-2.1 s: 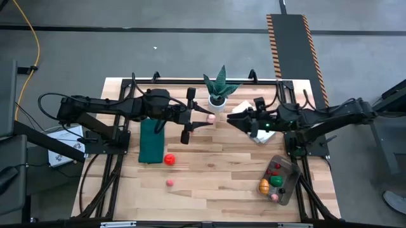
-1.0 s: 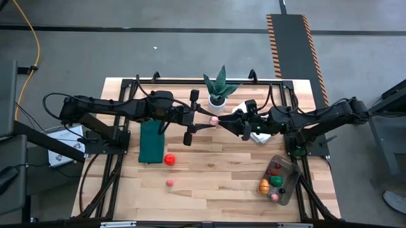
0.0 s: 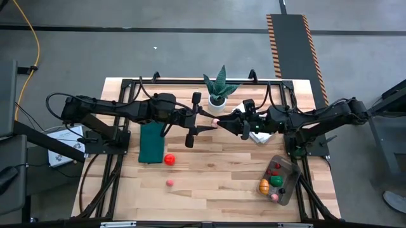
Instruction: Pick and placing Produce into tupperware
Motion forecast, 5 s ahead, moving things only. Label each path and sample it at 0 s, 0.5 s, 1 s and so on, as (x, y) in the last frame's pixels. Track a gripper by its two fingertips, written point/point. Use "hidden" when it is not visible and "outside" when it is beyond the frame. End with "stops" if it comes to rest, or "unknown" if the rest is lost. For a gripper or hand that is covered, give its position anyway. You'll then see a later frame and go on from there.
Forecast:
robot's left gripper: (219, 119)/(217, 127) (219, 119)/(217, 127) (219, 119)/(217, 127) (219, 119)/(217, 127) (218, 120)/(217, 128) (218, 120)/(217, 128) (219, 118)/(217, 127) (219, 115)/(217, 128) (217, 113)/(215, 126) (207, 113)/(204, 126) (196, 111)/(194, 123)

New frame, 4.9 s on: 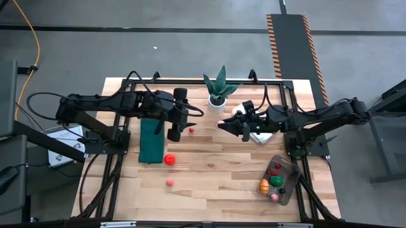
small pink peach: (221, 124) (232, 126) hidden hidden hidden hidden hidden hidden hidden hidden hidden
robot's left gripper: (198, 111)/(196, 123) (189, 114)/(187, 126) (186, 115)/(185, 126) stops
robot's right gripper: (218, 125)/(217, 123) (228, 127)/(228, 125) (245, 128)/(244, 127) (257, 137)/(257, 136) (264, 148)/(265, 146) (269, 157)/(271, 155) (271, 165)/(274, 162) (274, 170)/(278, 167) (278, 171)/(282, 167) (278, 170)/(282, 166) (274, 175)/(278, 172)

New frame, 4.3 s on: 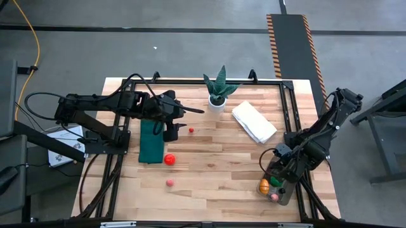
robot's left gripper: (185, 113)/(186, 124) (185, 113)/(186, 124) (185, 113)/(186, 124) (185, 113)/(186, 124) (185, 113)/(186, 125) (185, 113)/(186, 125) (184, 114)/(185, 125) (184, 114)/(185, 125) (180, 121)/(179, 132) (173, 124)/(171, 135) (173, 124)/(171, 135)
robot's right gripper: (279, 170)/(282, 166) (276, 172)/(280, 169) (274, 180)/(277, 177) (274, 188)/(278, 184) (274, 190)/(277, 187) (274, 189)/(278, 186) (274, 189)/(278, 187) (273, 190)/(279, 186) (273, 190)/(279, 186) (273, 190)/(280, 186) (277, 186)/(283, 182)

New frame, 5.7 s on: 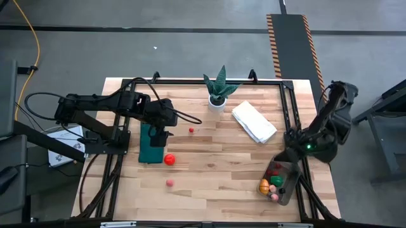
robot's left gripper: (174, 124)/(173, 135) (176, 123)/(175, 134) (184, 119)/(184, 130) (164, 110)/(165, 122) (141, 112)/(142, 123) (141, 122)/(141, 132) (146, 125)/(146, 134) (154, 128)/(154, 138) (157, 120)/(158, 127) (168, 119)/(168, 125) (175, 117)/(175, 123)
robot's right gripper: (274, 160)/(277, 158) (276, 137)/(276, 135) (281, 121)/(279, 117) (281, 119)/(280, 115) (282, 113)/(280, 109) (282, 110)/(281, 107) (281, 111)/(280, 108) (279, 113)/(279, 110) (279, 114)/(278, 111) (278, 115)/(278, 112) (277, 117)/(277, 113)

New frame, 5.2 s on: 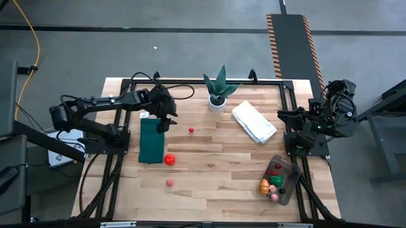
robot's left gripper: (177, 117)/(177, 123) (182, 121)/(180, 128) (189, 122)/(187, 129) (189, 128)/(187, 134) (191, 126)/(189, 133) (192, 126)/(190, 132) (192, 126)/(190, 132) (191, 128)/(189, 134) (192, 128)/(190, 134) stops

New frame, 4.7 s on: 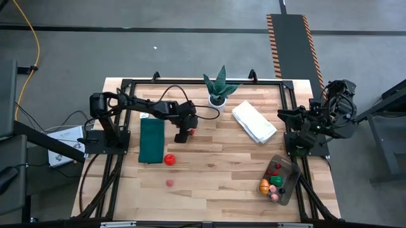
small red cherry: (192, 132) (192, 132) (192, 132) (192, 132) (192, 132) (194, 129) (197, 125) (201, 120) (208, 113) (213, 101) (215, 87)
robot's left gripper: (193, 128)/(192, 134) (193, 129)/(191, 135) (193, 129)/(191, 135) (193, 130)/(192, 134) (193, 130)/(192, 134) (193, 129)/(192, 133) (201, 122)/(200, 126) (202, 119)/(201, 123) (209, 112)/(208, 116) (215, 101)/(214, 106) (216, 85)/(215, 91)

